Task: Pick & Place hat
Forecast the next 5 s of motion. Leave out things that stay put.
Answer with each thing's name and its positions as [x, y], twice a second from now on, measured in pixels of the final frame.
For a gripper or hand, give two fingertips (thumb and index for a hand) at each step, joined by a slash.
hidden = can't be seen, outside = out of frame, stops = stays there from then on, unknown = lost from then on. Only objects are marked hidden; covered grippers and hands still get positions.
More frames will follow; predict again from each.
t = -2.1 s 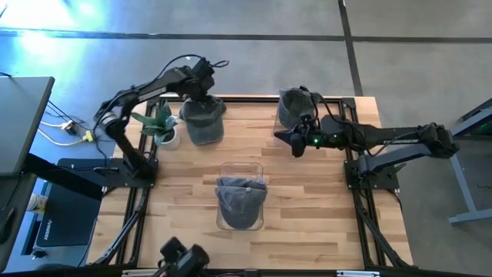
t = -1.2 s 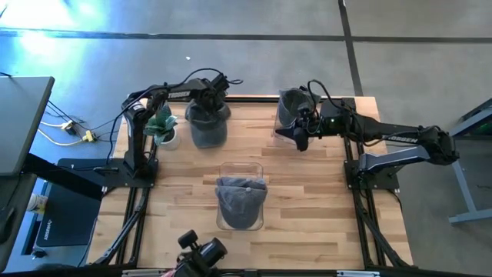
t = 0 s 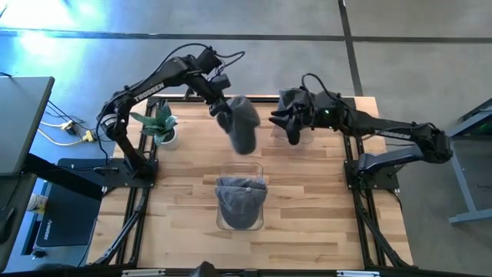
dark gray baseball cap: [239, 124] [242, 117] [242, 123] [256, 137] [278, 148] [287, 156] [293, 162] [304, 162] [305, 162] [302, 160] [303, 156]
robot's left gripper: [229, 112]/[229, 112] [236, 108]/[236, 108] [238, 107]/[238, 107] [244, 112]/[244, 112] [266, 107]/[258, 118] [279, 137]/[265, 148] [269, 153]/[247, 161] [275, 129]/[256, 140] [302, 128]/[290, 143] [295, 148]/[275, 158] [280, 147]/[262, 153]
robot's right gripper: [270, 120]/[271, 116] [250, 117]/[252, 101] [249, 130]/[250, 120] [258, 129]/[258, 129] [285, 135]/[284, 135] [296, 142]/[296, 142] [316, 145]/[315, 145] [330, 149]/[330, 149] [324, 150]/[324, 150] [325, 150]/[325, 150] [336, 147]/[336, 147]

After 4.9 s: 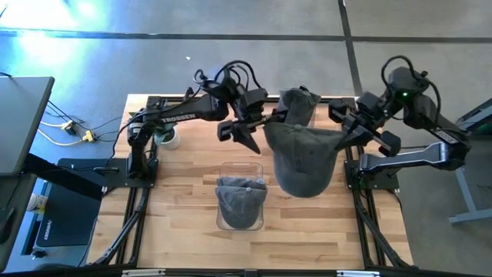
dark gray baseball cap: [303, 157] [301, 148] [296, 142] [298, 141] [301, 145] [308, 158] [306, 155] [287, 151] [298, 145] [299, 151] [295, 144]
robot's left gripper: [279, 149]/[260, 155] [289, 134]/[286, 136] [291, 126]/[290, 126] [295, 124]/[294, 124] [291, 131]/[285, 135] [287, 136]/[283, 139] [286, 139]/[286, 139] [292, 130]/[292, 130] [289, 121]/[289, 121] [296, 138]/[285, 144] [285, 139]/[277, 143]
robot's right gripper: [336, 148]/[336, 148] [328, 145]/[327, 144] [321, 139]/[312, 129] [318, 138]/[315, 134] [323, 143]/[323, 143] [332, 153]/[332, 153] [326, 148]/[324, 146] [312, 148]/[306, 139] [315, 146]/[315, 146] [311, 147]/[311, 147] [317, 150]/[317, 149]

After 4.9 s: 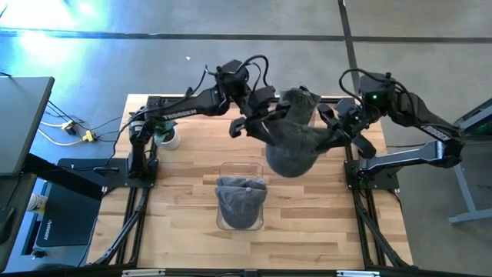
dark gray baseball cap: [294, 146] [296, 135] [296, 120] stops
human hand: outside outside outside [280, 275]/[277, 271] [273, 275]/[273, 267] [264, 274]/[269, 263] outside outside outside [271, 274]/[261, 270] outside
robot's left gripper: [286, 142]/[275, 147] [287, 125]/[287, 125] [304, 117]/[303, 118] [303, 114]/[303, 114] [293, 104]/[292, 110] [285, 101]/[285, 109] [284, 104]/[286, 110] [287, 106]/[287, 112] [291, 114]/[289, 119] [293, 105]/[292, 113] [290, 94]/[289, 102]
robot's right gripper: [317, 150]/[317, 149] [311, 139]/[311, 139] [309, 124]/[309, 124] [309, 118]/[309, 118] [306, 117]/[306, 116] [306, 113]/[306, 111] [307, 110]/[311, 103] [298, 119]/[299, 113] [298, 121]/[297, 120] [298, 112]/[298, 112] [298, 103]/[298, 103]

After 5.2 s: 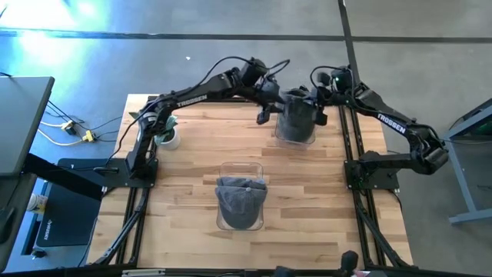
robot's left gripper: [286, 103]/[285, 111] [279, 120]/[279, 127] [267, 124]/[269, 128] [264, 133]/[265, 135] [264, 135]/[265, 136] [264, 135]/[264, 137] [265, 132]/[266, 134] [271, 132]/[272, 133] [272, 136]/[273, 137] [253, 140]/[254, 141] [213, 142]/[213, 144]
robot's right gripper: [300, 101]/[300, 100] [308, 97]/[311, 89] [300, 128]/[301, 124] [299, 128]/[299, 128] [297, 120]/[297, 120] [302, 129]/[302, 129] [316, 151]/[316, 151] [316, 163]/[316, 163] [309, 158]/[309, 158] stops

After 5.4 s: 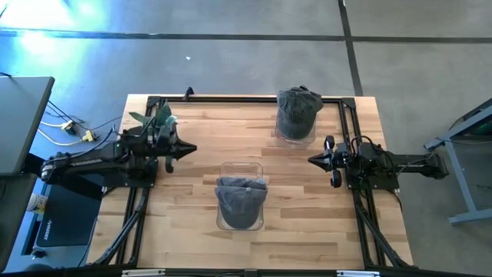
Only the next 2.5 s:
robot's left gripper: [198, 147]/[198, 149] [195, 155]/[195, 155] [196, 160]/[196, 160] [196, 162]/[196, 162] [197, 166]/[197, 166] [197, 166]/[197, 166]

